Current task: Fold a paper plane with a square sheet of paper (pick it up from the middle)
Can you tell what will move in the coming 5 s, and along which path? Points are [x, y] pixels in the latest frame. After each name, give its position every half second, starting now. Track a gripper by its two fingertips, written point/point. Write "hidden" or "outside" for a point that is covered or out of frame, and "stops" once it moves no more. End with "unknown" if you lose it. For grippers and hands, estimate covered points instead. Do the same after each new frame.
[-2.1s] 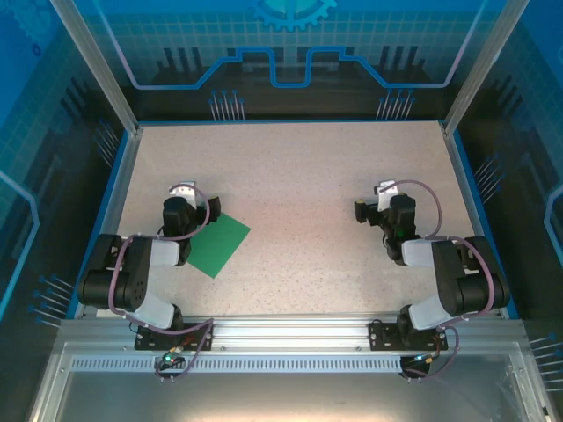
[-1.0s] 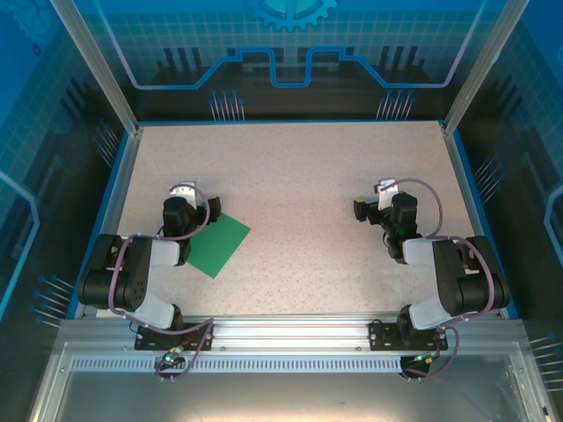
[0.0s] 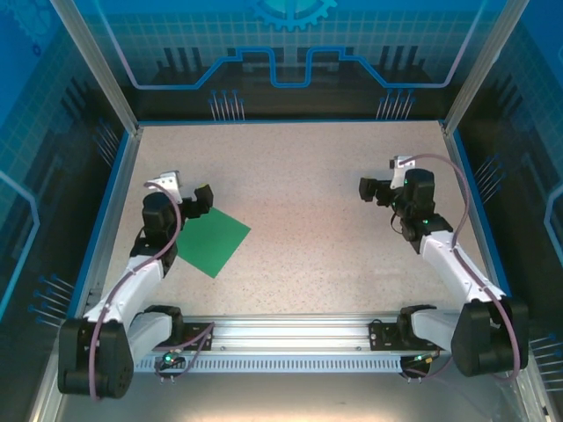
green paper sheet: [209, 239] [209, 239] [209, 239] [212, 239] [228, 239] [264, 241] [271, 242] [272, 242] [273, 242] [274, 242] [289, 240]
robot's left gripper: [173, 189]/[203, 186] [192, 216]/[216, 203] [212, 244]/[238, 231] [212, 235]/[239, 224] [237, 239]/[264, 234] [280, 242]/[307, 244] [240, 227]/[268, 222] [201, 237]/[226, 223] [192, 244]/[215, 227] [196, 249]/[218, 232] [220, 251]/[242, 237]
robot's right gripper: [366, 180]/[396, 180] [319, 217]/[343, 216] [323, 222]/[348, 225] [321, 230]/[345, 232] [328, 239]/[354, 242] [338, 242]/[365, 247] [318, 238]/[344, 240] [265, 235]/[291, 231] [243, 231]/[265, 228] [261, 240]/[281, 238] [287, 236]/[310, 233]

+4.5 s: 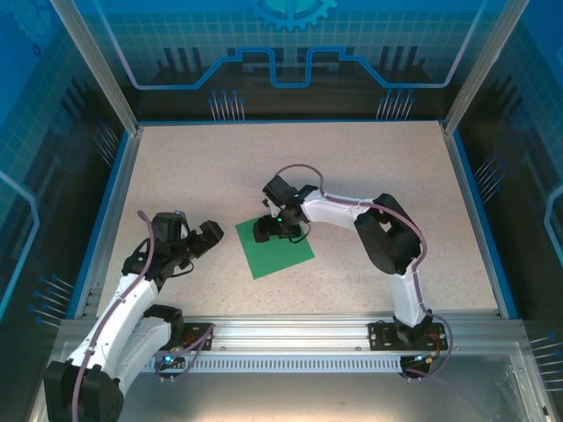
green paper sheet: [274, 242] [289, 240] [300, 238] [300, 238] [300, 238] [299, 238] [297, 238] stops
robot's left gripper: [195, 250]/[218, 232] [219, 251]/[241, 237] [223, 248]/[246, 236] [220, 243]/[243, 232] [221, 243]/[243, 232] [221, 245]/[244, 234] [219, 249]/[240, 236] [218, 251]/[240, 239] [221, 255]/[244, 243] stops
robot's right gripper: [260, 240]/[281, 237] [287, 236]/[309, 234] [284, 235]/[313, 228] [284, 238]/[313, 230] [284, 246]/[313, 238] [283, 247]/[312, 239] [281, 246]/[309, 238] [277, 244]/[306, 235] stops

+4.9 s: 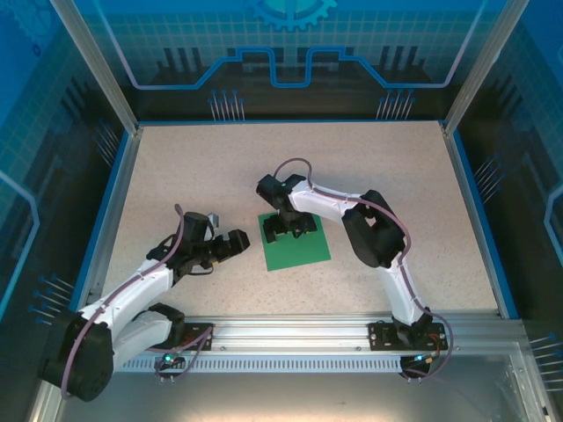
green paper sheet: [294, 238] [294, 238] [294, 238] [294, 238] [295, 237] [295, 236] [295, 236] [295, 236] [296, 231] [293, 225] [301, 229]
robot's left gripper: [224, 254]/[246, 242] [224, 254]/[246, 242] [226, 254]/[248, 242] [231, 250]/[253, 240] [231, 250]/[253, 240] [231, 250]/[253, 240] [231, 250]/[253, 240] [231, 250]/[253, 240] [230, 250]/[253, 240] [231, 249]/[253, 239] [243, 245]/[266, 237]
robot's right gripper: [276, 240]/[305, 233] [277, 240]/[302, 234] [278, 239]/[307, 231] [277, 241]/[305, 234] [280, 239]/[302, 234] [285, 231]/[296, 229] [279, 234]/[305, 228] [280, 240]/[306, 233] [287, 236]/[300, 232] [286, 226]/[297, 225] [307, 233]/[319, 238]

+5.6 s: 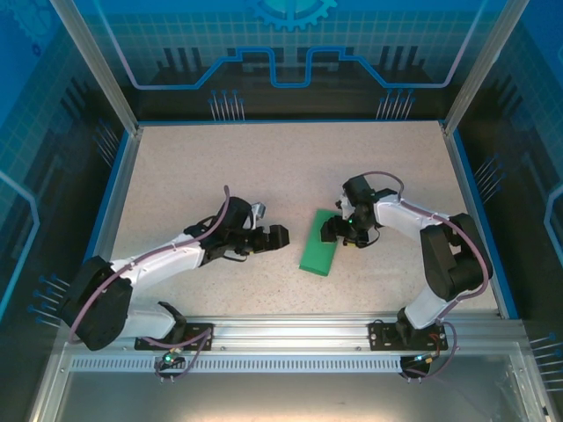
robot's left gripper: [264, 245]/[288, 240] [274, 247]/[296, 242] [280, 247]/[302, 243] [282, 246]/[304, 242] [284, 245]/[305, 241] [284, 245]/[304, 241] [293, 242]/[303, 240] [307, 241]/[308, 241] [313, 243]/[314, 242] stops
robot's right gripper: [325, 241]/[343, 244] [329, 247]/[348, 249] [325, 243]/[344, 247] [324, 242]/[344, 247] [324, 243]/[344, 248] [324, 243]/[345, 248] [324, 244]/[345, 248] [324, 245]/[346, 248] [324, 245]/[346, 249] [324, 243]/[346, 247] [339, 232]/[347, 236]

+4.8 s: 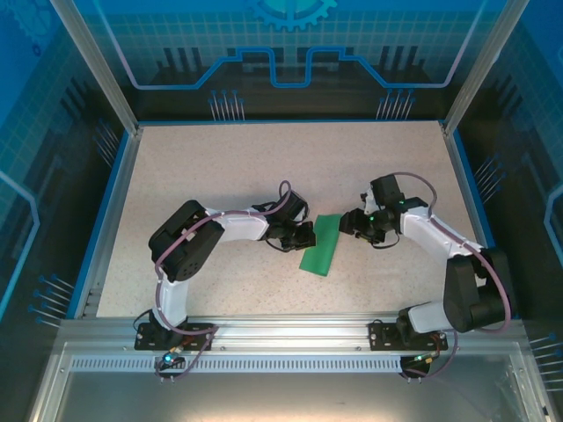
robot's right gripper: [341, 230]/[355, 236] [328, 235]/[332, 238] [326, 246]/[330, 248] [326, 245]/[332, 248] [325, 258]/[330, 260] [321, 257]/[326, 259] [321, 266]/[327, 269] [319, 275]/[326, 277] [325, 263]/[332, 265] [328, 254]/[334, 257] [329, 244]/[334, 247]

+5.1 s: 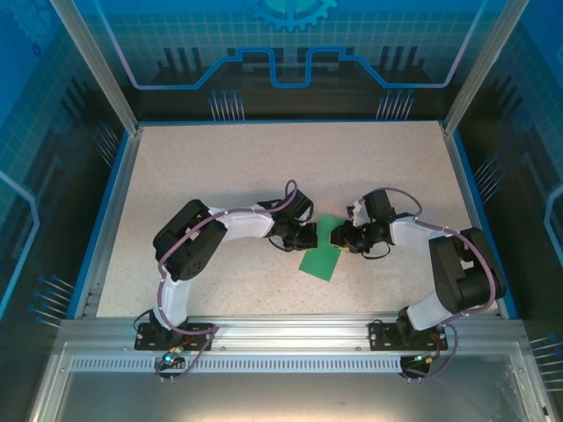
robot's left gripper: [314, 248]/[315, 248] [315, 248]/[315, 247] [315, 248]/[315, 247] [315, 248]/[315, 247] [315, 248]/[315, 247] [315, 248]/[315, 247] [315, 248]/[315, 248] [315, 248]/[315, 248] [310, 253]/[310, 253] [300, 244]/[302, 244] [291, 245]/[294, 244]
robot's right gripper: [330, 242]/[335, 245] [333, 243]/[338, 246] [335, 237]/[340, 240] [335, 226]/[341, 230] [337, 230]/[343, 234] [339, 224]/[344, 228] [341, 216]/[346, 220] [341, 223]/[346, 227] [343, 223]/[351, 228] [339, 239]/[352, 244] [333, 230]/[348, 235]

